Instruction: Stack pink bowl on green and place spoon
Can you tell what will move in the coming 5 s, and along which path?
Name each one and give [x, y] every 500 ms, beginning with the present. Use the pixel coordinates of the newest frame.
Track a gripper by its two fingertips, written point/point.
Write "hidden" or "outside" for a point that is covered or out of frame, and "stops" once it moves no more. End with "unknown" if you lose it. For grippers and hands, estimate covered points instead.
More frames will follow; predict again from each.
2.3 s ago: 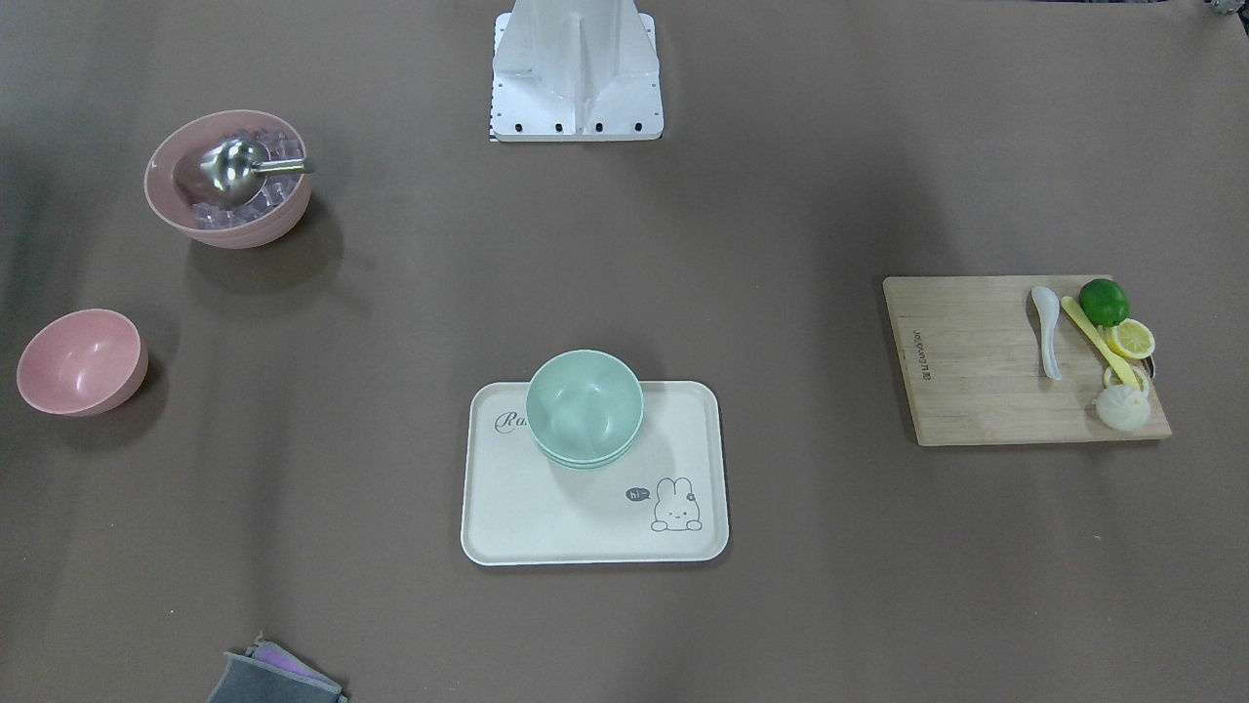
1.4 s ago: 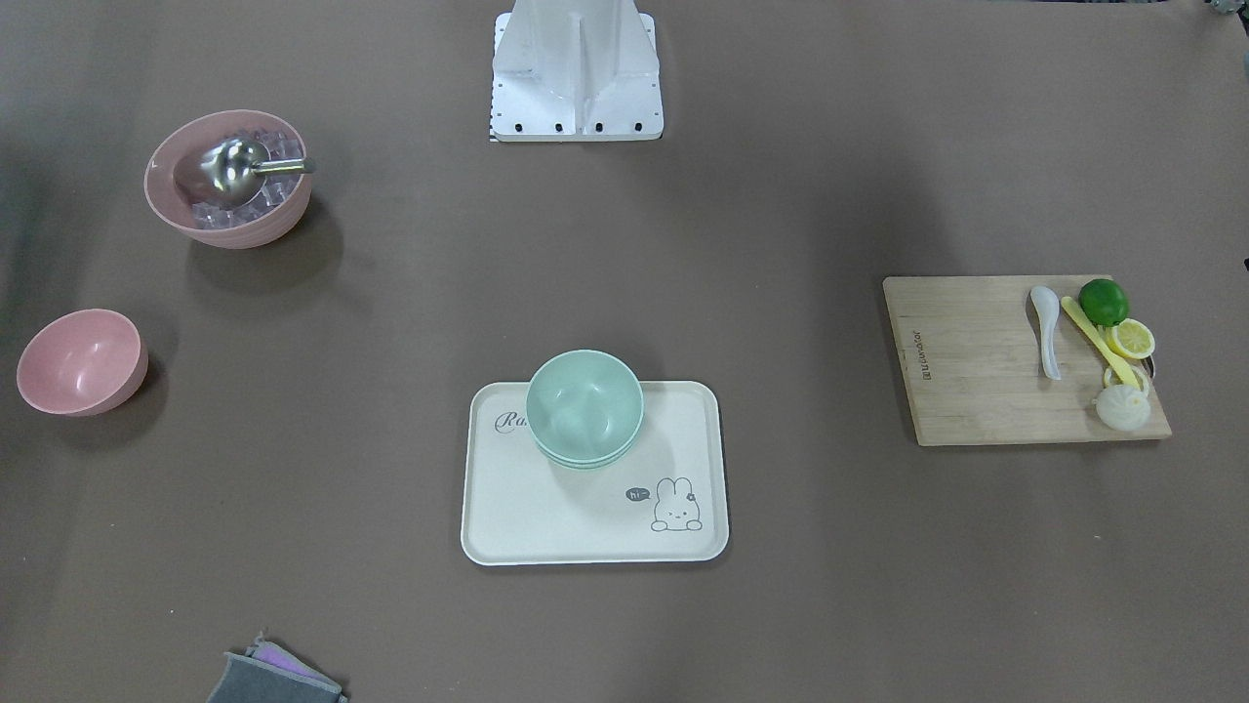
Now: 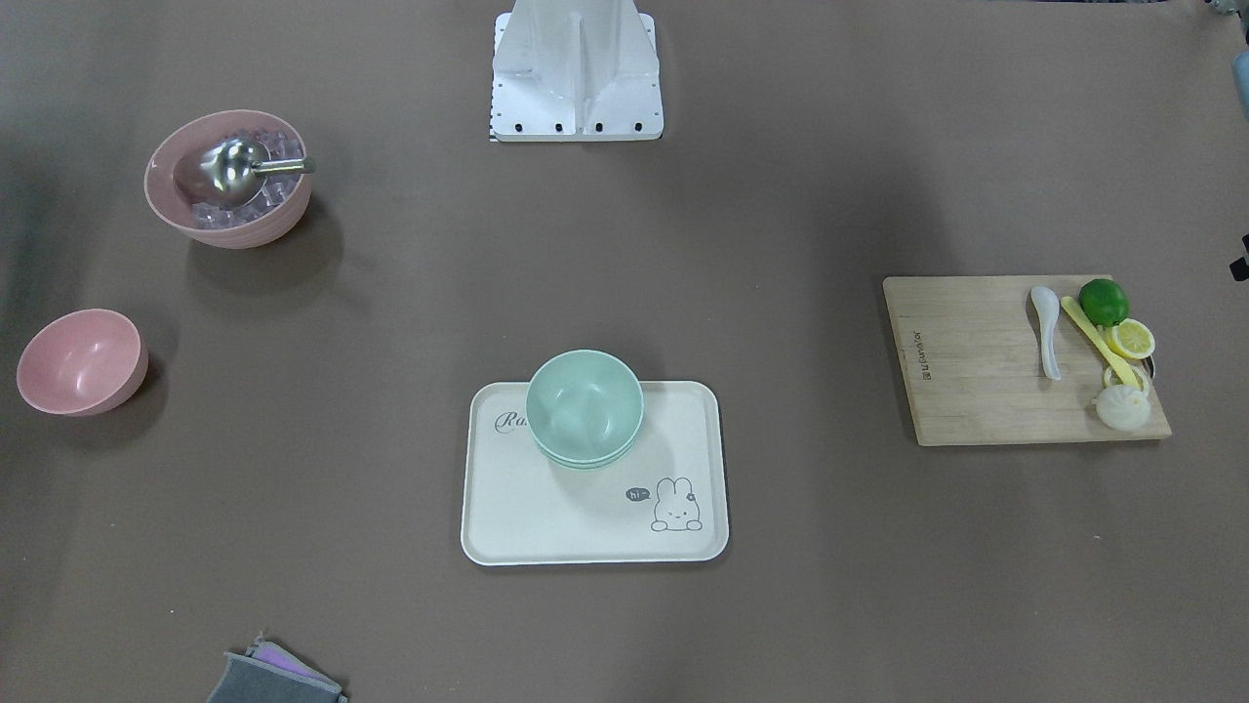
small pink bowl: [82, 361] [82, 361] [82, 361] [82, 361] [82, 361] [82, 361] [175, 368] [291, 376] [418, 377] [568, 365] [576, 378]
robot's left gripper: outside/[1237, 275] outside/[1237, 276] outside/[1230, 277] outside/[1203, 286] outside/[1189, 290] outside/[1189, 291] outside/[1186, 291] [1234, 302]/[1161, 294] [1186, 312]/[1114, 302] [1154, 317]/[1083, 304] [1095, 324]/[1027, 309]
robot's right gripper: outside outside outside outside [52, 359]/outside [69, 363]/[20, 374] [61, 372]/[57, 373] [154, 386]/[151, 387] [405, 374]/[402, 373] [529, 364]/[525, 363] [542, 370]/[538, 369]

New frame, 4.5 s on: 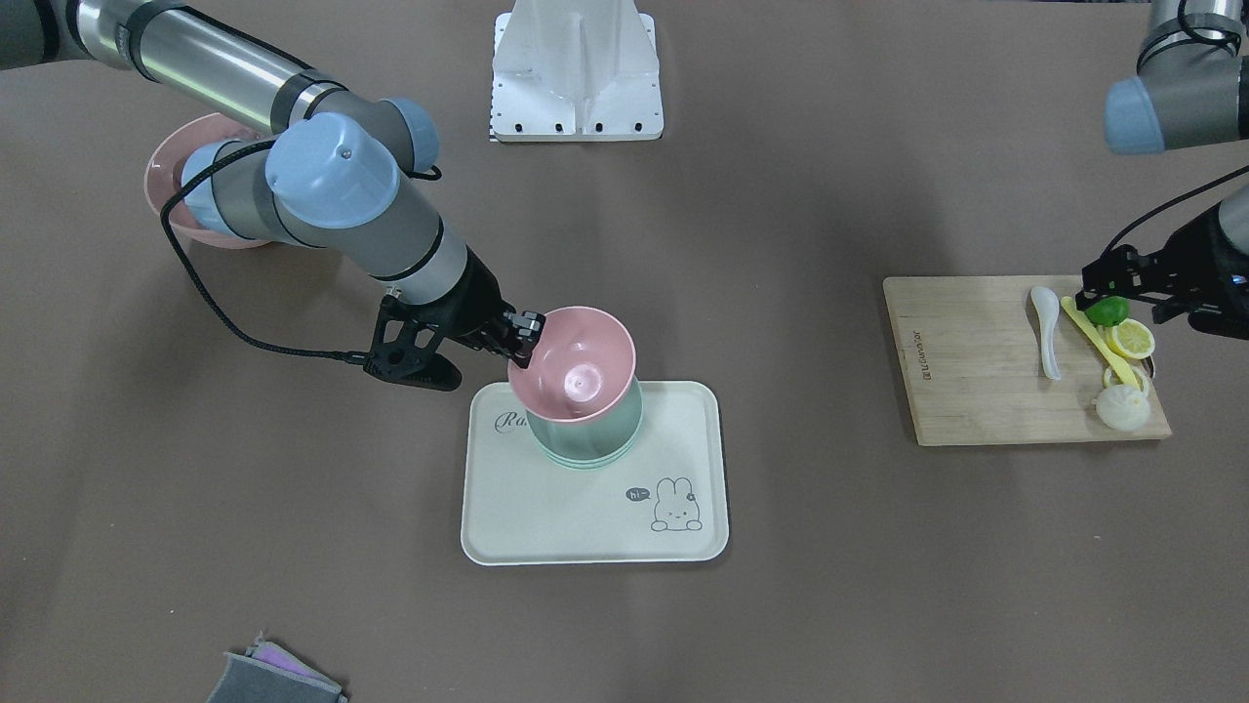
small pink bowl: [572, 365] [577, 378] [581, 391] stops
white spoon: [1048, 328] [1048, 328] [1048, 328] [1048, 328] [1048, 328] [1048, 328] [1048, 328] [1050, 334] [1046, 341] [958, 336] [793, 350]
robot's left gripper: [1152, 317]/[1081, 304] [1094, 325]/[1026, 309] [1086, 336]/[1020, 323] [1072, 366]/[1016, 353] [1060, 369]/[1026, 362] [1059, 369]/[1029, 362] [1052, 369]/[1036, 365] [1052, 370]/[1039, 367] [1055, 383]/[1040, 380] [976, 381]/[960, 379] [773, 382]/[757, 382]
robot's right gripper: [530, 364]/[526, 363] [542, 370]/[538, 369] [562, 374]/[531, 370] [564, 366]/[497, 358] [543, 359]/[477, 352] [541, 359]/[475, 353] [536, 361]/[469, 354] [455, 361]/[390, 355] [282, 364]/[218, 364] [196, 363]/[132, 364] [12, 347]/outside

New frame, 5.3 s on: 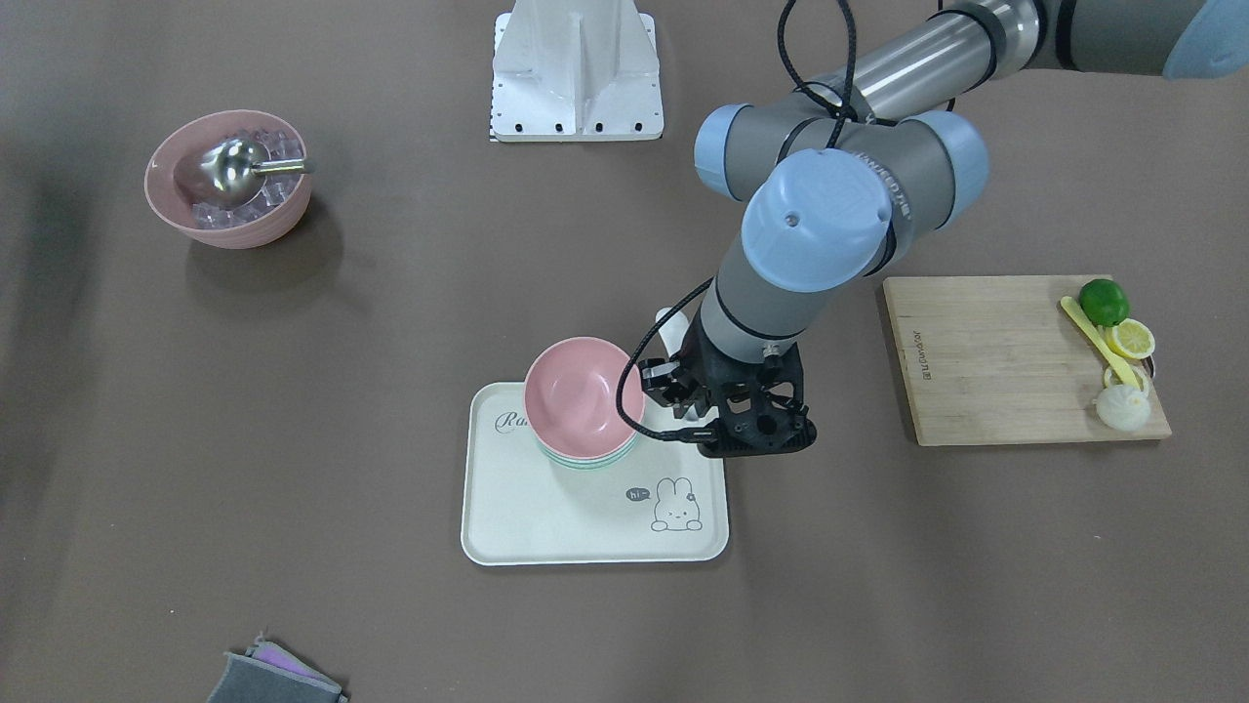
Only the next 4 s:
white spoon: [681, 359] [644, 393] [607, 428] [589, 442] stops
robot's left gripper: [696, 406]/[680, 407] [626, 448]/[609, 449] [612, 450]/[594, 450] [749, 428]/[671, 431] [1020, 394]/[940, 385] outside/[1186, 313] outside outside outside

